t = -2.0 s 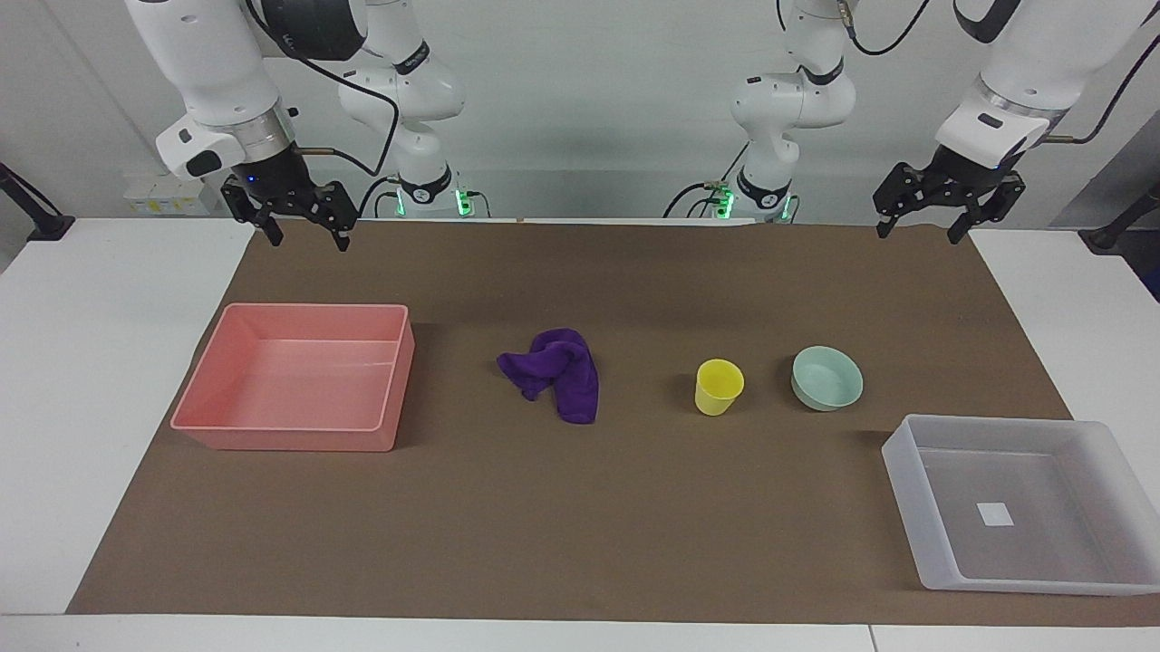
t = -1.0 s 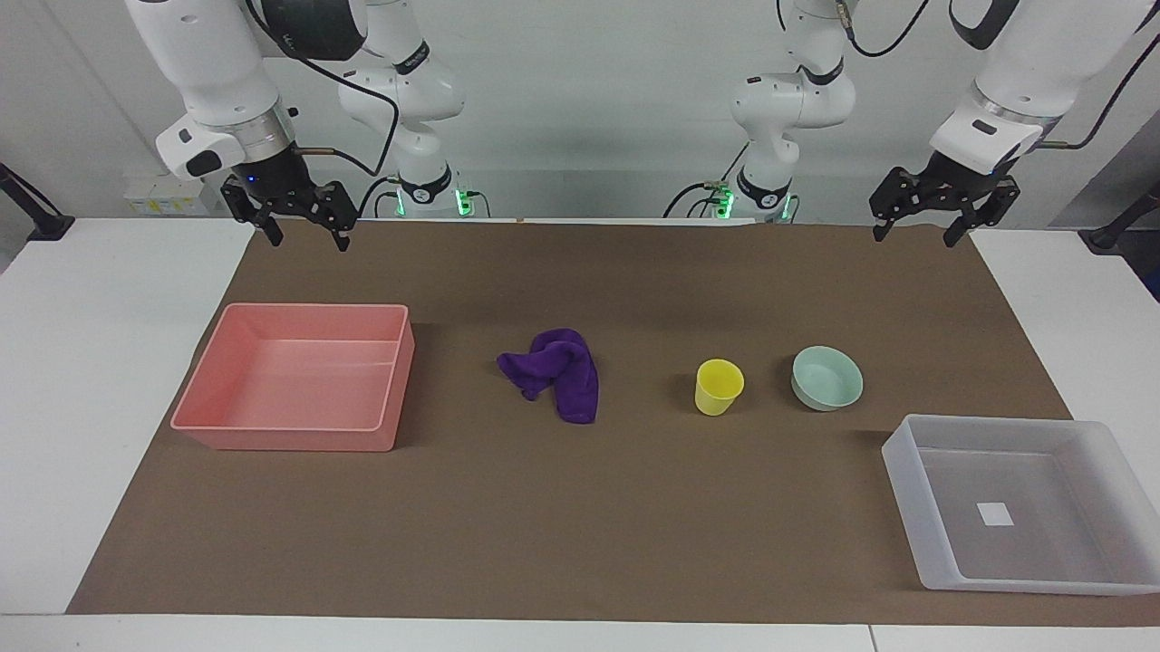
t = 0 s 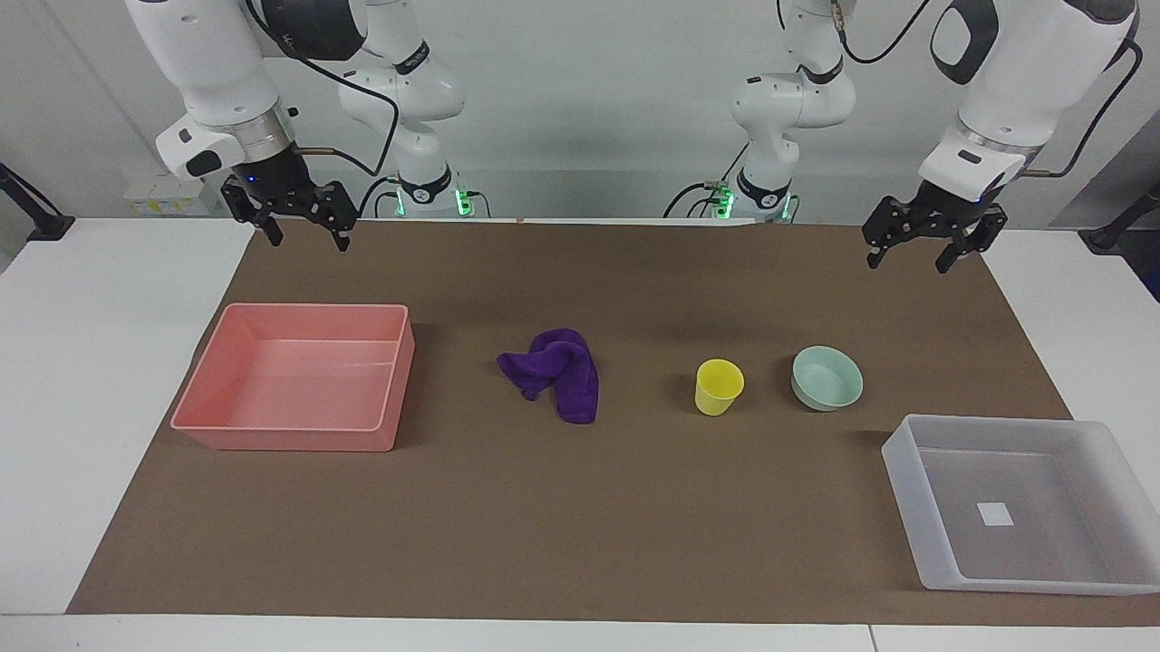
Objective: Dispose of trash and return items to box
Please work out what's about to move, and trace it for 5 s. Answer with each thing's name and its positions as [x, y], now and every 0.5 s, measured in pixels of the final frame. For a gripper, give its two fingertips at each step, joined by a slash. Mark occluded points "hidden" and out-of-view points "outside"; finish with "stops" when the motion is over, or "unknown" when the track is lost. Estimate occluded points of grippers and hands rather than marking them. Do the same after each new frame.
mint green bowl: [826, 379] [826, 379] [826, 379] [826, 379] [826, 379] [826, 379] [823, 379] [832, 382] [876, 389] [932, 409] [979, 450]
robot's left gripper: [874, 270]/[937, 274] [881, 299]/[941, 301] [877, 329]/[934, 330] [861, 348]/[915, 349] [846, 369]/[898, 371] [834, 385]/[884, 387] [835, 388]/[861, 389] [849, 388]/[851, 389] [899, 389]/[901, 389] [960, 405]/[962, 405] [1017, 454]/[1019, 454]
robot's right gripper: [281, 241]/[342, 246] [281, 241]/[342, 246] [281, 241]/[342, 246] [281, 241]/[342, 246] [281, 241]/[342, 246] [281, 241]/[342, 246] [282, 241]/[344, 246] [329, 249]/[392, 249] [470, 303]/[528, 302] [519, 344]/[572, 341] [538, 362]/[587, 358]

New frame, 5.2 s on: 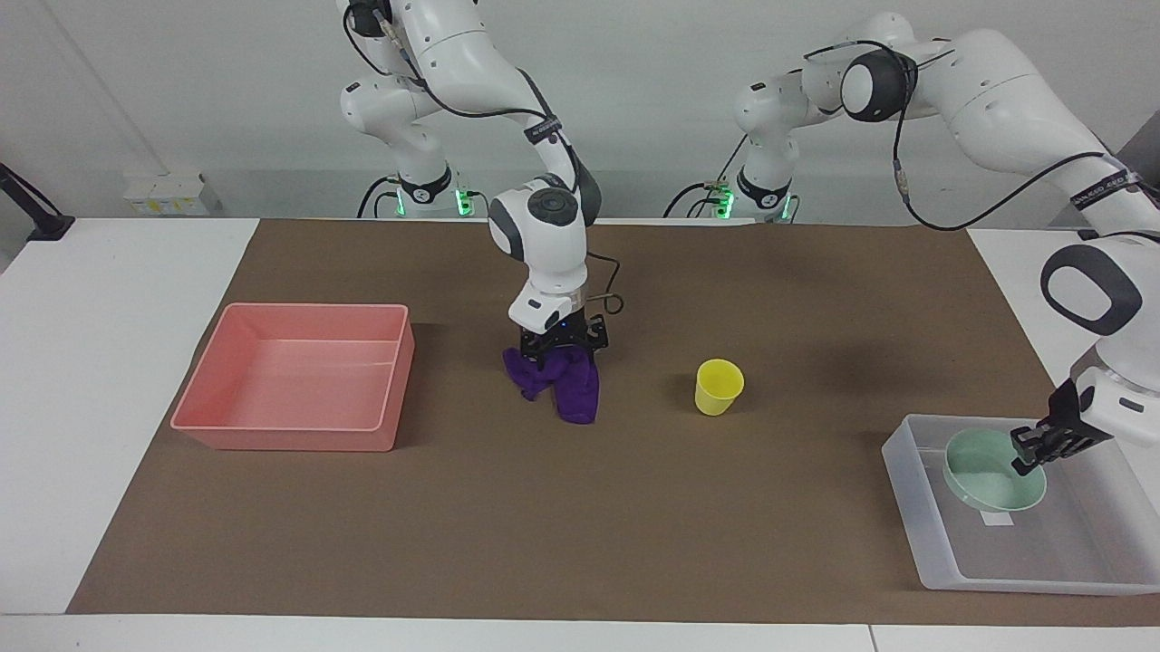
mint green bowl: [993, 471] [1002, 490] [1007, 510] [1003, 521] stops
purple cloth: [556, 377] [556, 379] [550, 367] [522, 340] [451, 325] [353, 335] [289, 363] [307, 385] [319, 389] stops
robot's left gripper: [1022, 469]/[1024, 469] [1027, 490]/[1028, 490] [1033, 512]/[1035, 511] [1033, 514]/[1043, 511] [1020, 512]/[1069, 499] [991, 458]/[1047, 451] [910, 394]/[970, 394] [798, 390]/[855, 395] [738, 384]/[791, 390] [716, 388]/[757, 395] [736, 398]/[738, 398]
robot's right gripper: [541, 367]/[588, 362] [543, 367]/[566, 364] [550, 353]/[558, 352] [523, 310]/[532, 310] [450, 301]/[460, 301] [343, 309]/[353, 309] [274, 341]/[283, 341] [300, 374]/[309, 374] [307, 384]/[320, 383] [297, 378]/[347, 377] [287, 337]/[345, 340]

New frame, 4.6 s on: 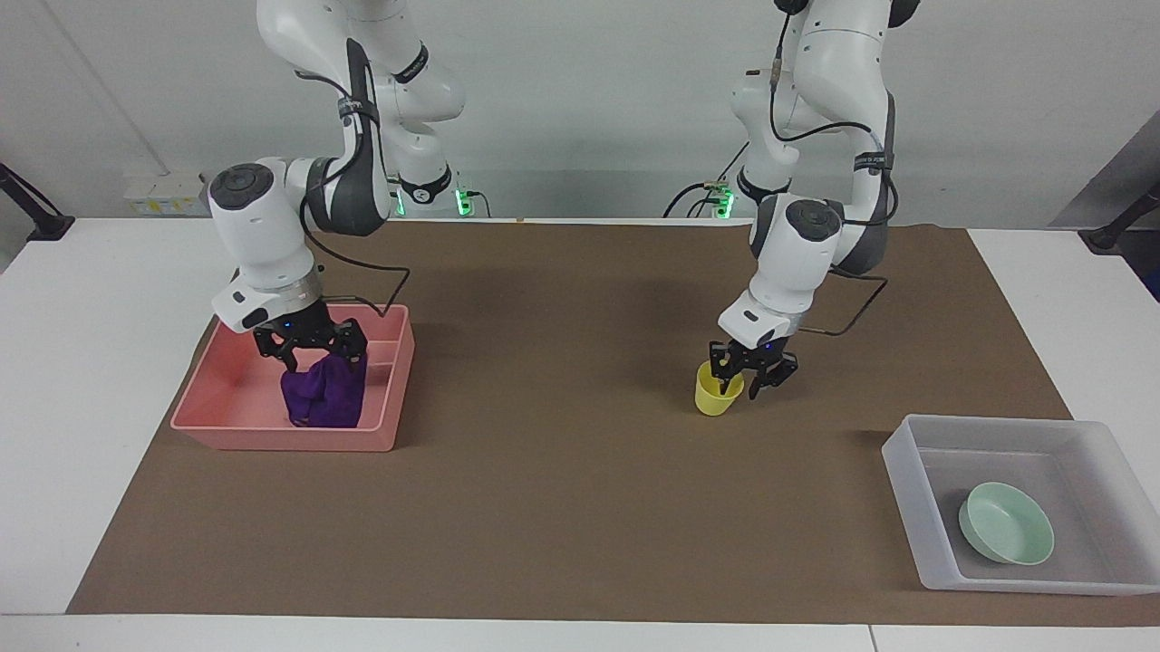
yellow cup: [718, 386] [727, 391] [813, 409] [930, 435] [985, 469] [1027, 498] [1028, 505] [1021, 510] stops
robot's left gripper: [722, 394]/[749, 398] [743, 398]/[745, 399] [833, 411]/[835, 411] [952, 431]/[954, 431] [1025, 468]/[1027, 467] [1045, 490]/[1046, 489] [1043, 497]/[1044, 496] [1036, 502]/[1042, 491] [1039, 508]/[1062, 477] [997, 449]/[1047, 436] [923, 380]/[983, 379]
robot's right gripper: [296, 368]/[351, 368] [291, 326]/[350, 331] [268, 269]/[331, 276] [253, 235]/[318, 242] stops

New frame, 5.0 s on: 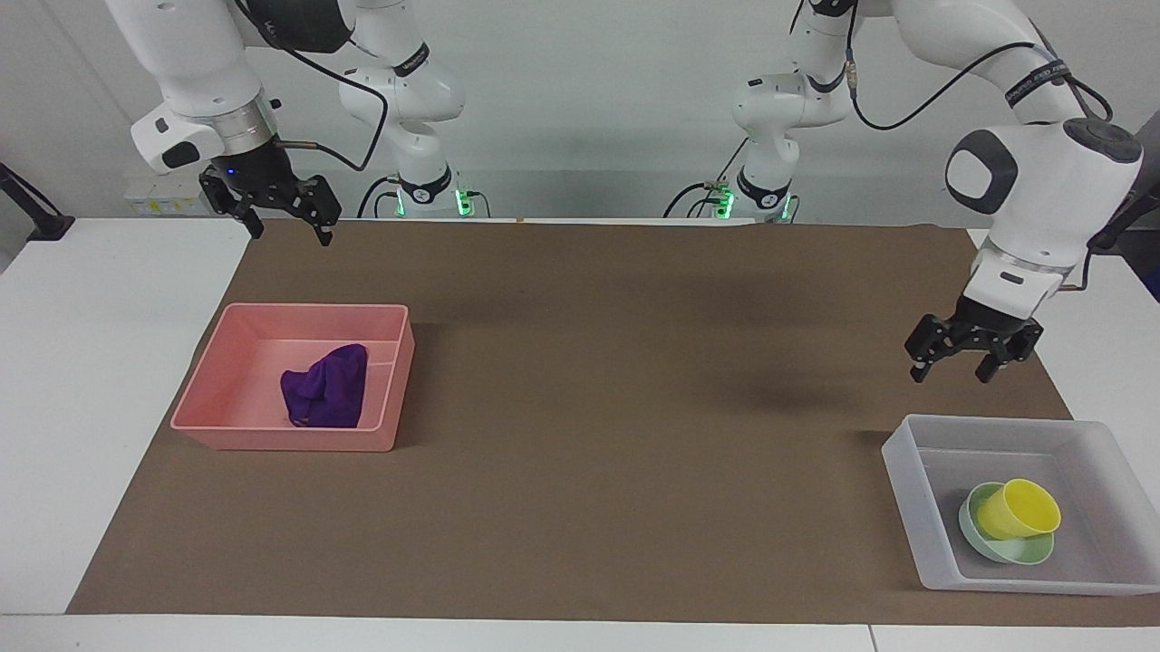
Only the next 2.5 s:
robot's left gripper: [922, 379]/[982, 379] [872, 314]/[935, 320] [878, 282]/[943, 289] [873, 260]/[936, 267] stops

